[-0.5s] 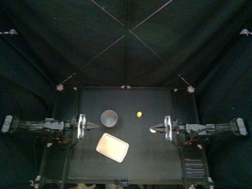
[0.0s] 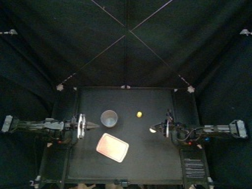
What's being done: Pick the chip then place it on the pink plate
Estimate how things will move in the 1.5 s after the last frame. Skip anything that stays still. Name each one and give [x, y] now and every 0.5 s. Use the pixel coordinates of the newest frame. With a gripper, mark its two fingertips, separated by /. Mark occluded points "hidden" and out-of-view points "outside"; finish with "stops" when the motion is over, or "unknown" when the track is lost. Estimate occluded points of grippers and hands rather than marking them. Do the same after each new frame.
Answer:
right gripper: [150, 128]/[150, 127] [154, 135]/[154, 134] [153, 133]/[151, 131] [152, 132]/[150, 129]

